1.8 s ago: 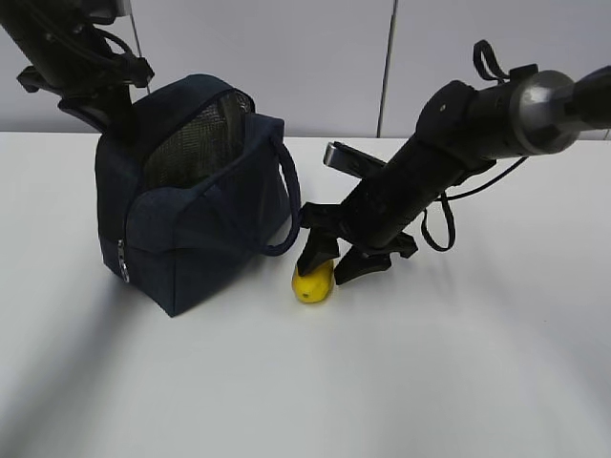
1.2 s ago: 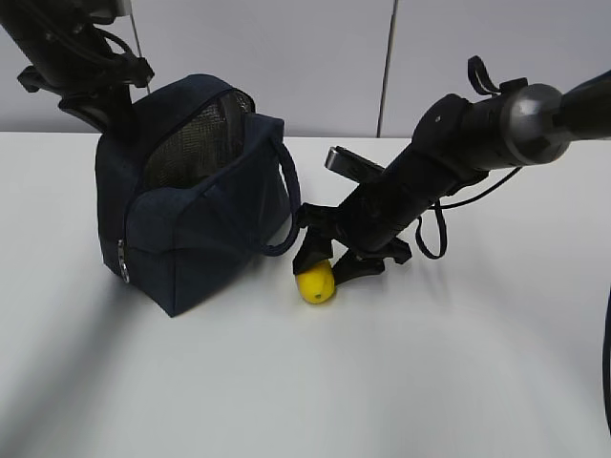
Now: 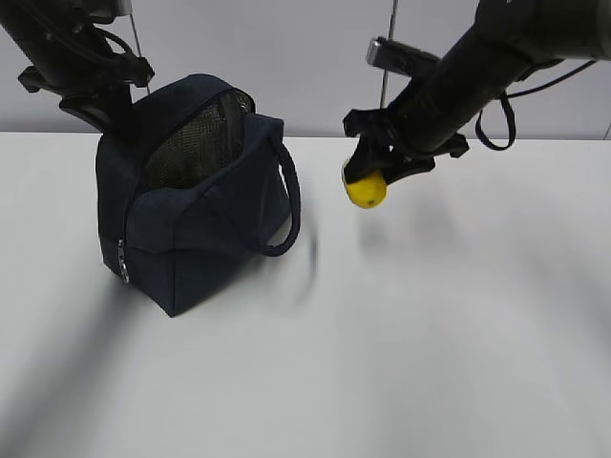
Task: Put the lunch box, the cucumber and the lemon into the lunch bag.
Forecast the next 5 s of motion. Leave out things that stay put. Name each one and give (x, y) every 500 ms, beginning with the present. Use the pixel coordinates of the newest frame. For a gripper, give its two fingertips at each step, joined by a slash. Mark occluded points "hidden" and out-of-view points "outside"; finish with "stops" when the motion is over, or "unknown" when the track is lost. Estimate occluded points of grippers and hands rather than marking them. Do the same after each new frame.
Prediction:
yellow lemon: (365, 185) (295, 120) (255, 121) (233, 120) (236, 123) (236, 126) (215, 163) (215, 171) (227, 162) stops
robot's left gripper: (129, 139)/(131, 139) (145, 136)/(147, 136) (156, 133)/(158, 133) (161, 132)/(163, 131) stops
robot's right gripper: (351, 179)/(371, 182) (279, 117)/(297, 125) (229, 135)/(246, 145) (226, 112)/(242, 123) (226, 118)/(247, 130) (223, 117)/(248, 131) (218, 118)/(246, 133) (225, 111)/(254, 129) (272, 80)/(297, 104) (283, 136)/(312, 154) (264, 147)/(297, 161)

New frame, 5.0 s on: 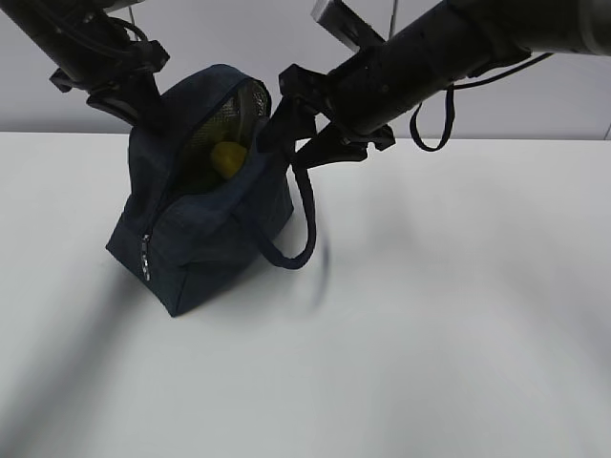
yellow lemon: (230, 161) (228, 160) (230, 159) (257, 158) hidden hidden hidden hidden hidden hidden hidden
navy lunch bag: (202, 193) (202, 193) (205, 191) (243, 187) (302, 185) (330, 187) (333, 202) (330, 221) (322, 222) (317, 221) (317, 221)
robot's left gripper: (163, 131)/(165, 130) (163, 131)/(165, 131) (169, 128)/(171, 128) (200, 125)/(202, 124) (263, 141)/(265, 141) (306, 152)/(308, 151) (303, 157)/(305, 157) (296, 167)/(311, 165) (274, 175)/(305, 174) (207, 121)/(239, 129) (166, 14)/(202, 23)
robot's right gripper: (264, 147)/(296, 161) (245, 173)/(277, 189) (263, 179)/(263, 179) (296, 159)/(296, 160) (360, 139)/(361, 139) (383, 123)/(384, 123) (382, 123)/(383, 123) (364, 115)/(384, 117) (358, 113)/(380, 116) (348, 59)/(370, 64) outside

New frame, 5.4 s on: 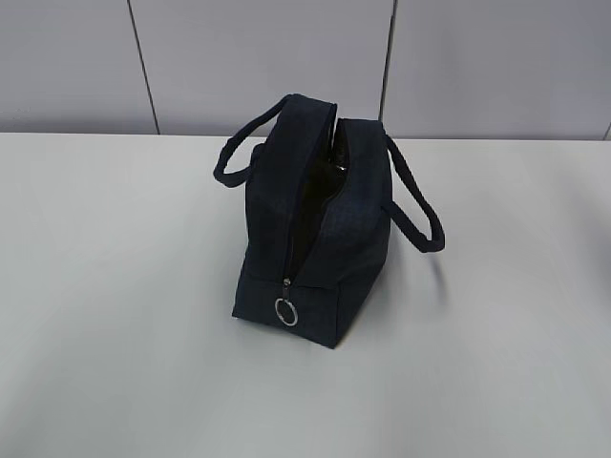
robot's right gripper: outside outside outside outside outside outside (477, 274)/(499, 258) (389, 290)/(409, 283) (322, 346)/(342, 339) (317, 306)/(341, 299) (287, 332)/(312, 322)

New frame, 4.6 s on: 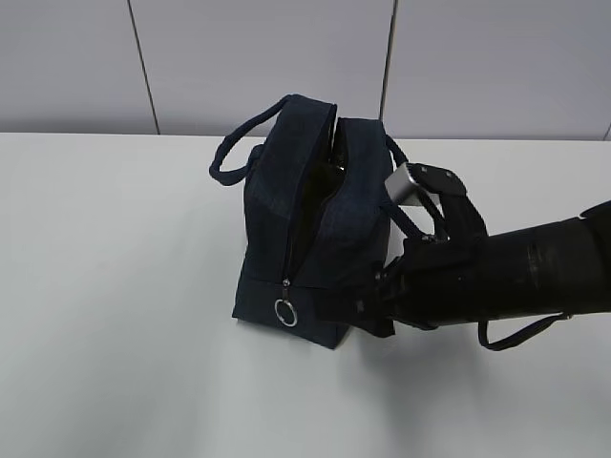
navy lunch bag: (317, 221) (317, 221) (311, 222) (310, 222) (309, 221) (307, 221) (304, 221) (300, 220) (292, 225) (285, 233) (284, 238)
robot's left gripper: outside outside outside outside outside outside outside outside outside outside (28, 195)/(60, 211)
robot's right gripper: (315, 309)/(339, 301) (287, 332)/(312, 323) (274, 319)/(300, 314) (273, 318)/(296, 314) (270, 318)/(282, 317) (269, 318)/(269, 318) (247, 321)/(247, 321) (241, 299)/(241, 299) (234, 274)/(234, 274) (236, 268)/(236, 268) (253, 267)/(253, 267)

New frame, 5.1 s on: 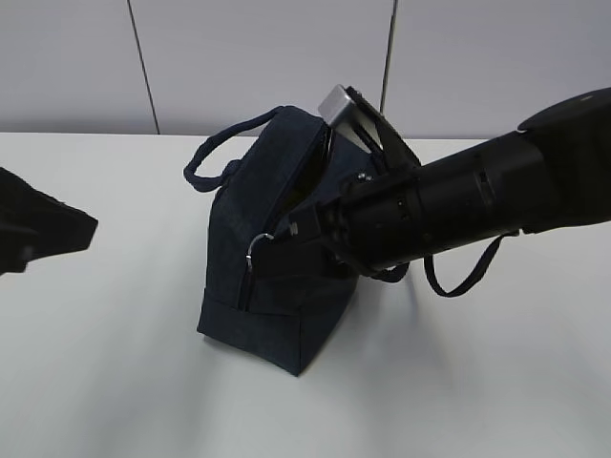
robot's left gripper: (53, 210)/(85, 225) (152, 252)/(180, 271) (172, 237)/(198, 260) (194, 242)/(219, 266) (203, 250)/(228, 273) (205, 241)/(228, 261) (223, 221)/(241, 238) (234, 234)/(234, 234) (236, 236)/(236, 236) (236, 245)/(236, 245) (235, 246)/(235, 246)
robot's right gripper: (255, 268)/(255, 268) (257, 265)/(257, 265) (259, 264)/(259, 264) (260, 263)/(260, 263) (260, 262)/(260, 262) (260, 262)/(260, 262) (260, 262)/(260, 262) (259, 257)/(259, 257) (259, 224)/(259, 224) (259, 186)/(259, 186) (265, 155)/(265, 155)

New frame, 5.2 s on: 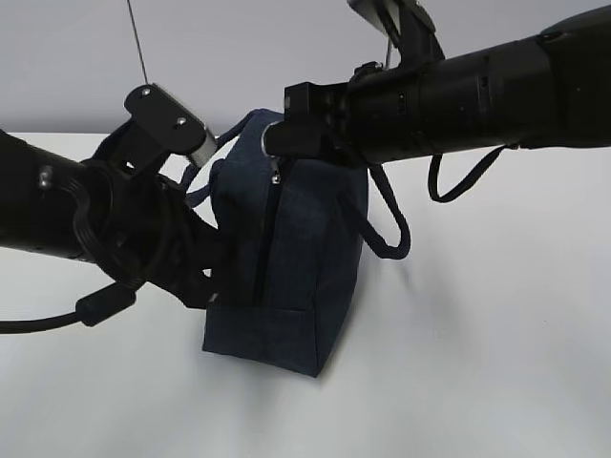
navy lunch bag: (284, 242) (281, 252) (273, 264) (267, 272) (262, 282) (261, 284) stops
robot's left gripper: (235, 251)/(235, 251) (232, 263)/(232, 263) (218, 290)/(218, 290) (210, 298)/(210, 298) (205, 310)/(205, 311) (205, 317)/(205, 317) (204, 317)/(205, 317) (197, 307)/(211, 327) (147, 248)/(171, 261) (186, 159)/(211, 160) (204, 185)/(230, 182)
robot's right gripper: (270, 145)/(270, 145) (276, 139)/(276, 139) (285, 129)/(285, 129) (290, 131)/(290, 131) (289, 121)/(289, 121) (286, 114)/(286, 114) (282, 116)/(282, 116) (278, 118)/(278, 118) (274, 119)/(274, 119) (270, 120)/(270, 120) (269, 120)/(269, 120)

